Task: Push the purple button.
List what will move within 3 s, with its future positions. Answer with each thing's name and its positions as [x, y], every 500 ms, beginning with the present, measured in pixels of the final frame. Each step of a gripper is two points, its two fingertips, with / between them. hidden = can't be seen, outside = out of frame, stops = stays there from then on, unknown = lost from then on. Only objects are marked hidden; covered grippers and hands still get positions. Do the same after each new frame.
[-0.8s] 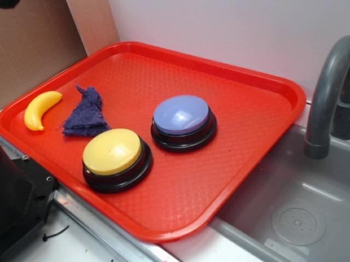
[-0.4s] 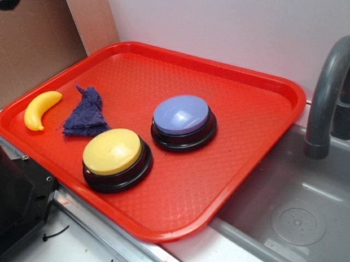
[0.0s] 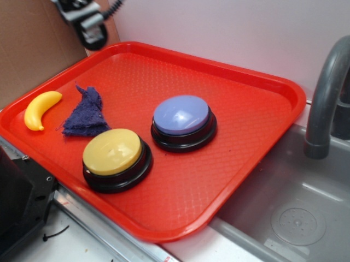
robot's right gripper: [79, 33]/[95, 48] [136, 69]/[157, 88] [147, 95]/[165, 116] [158, 94]/[175, 118] [183, 102]/[198, 128] [179, 102]/[195, 125] [154, 87]/[171, 110]

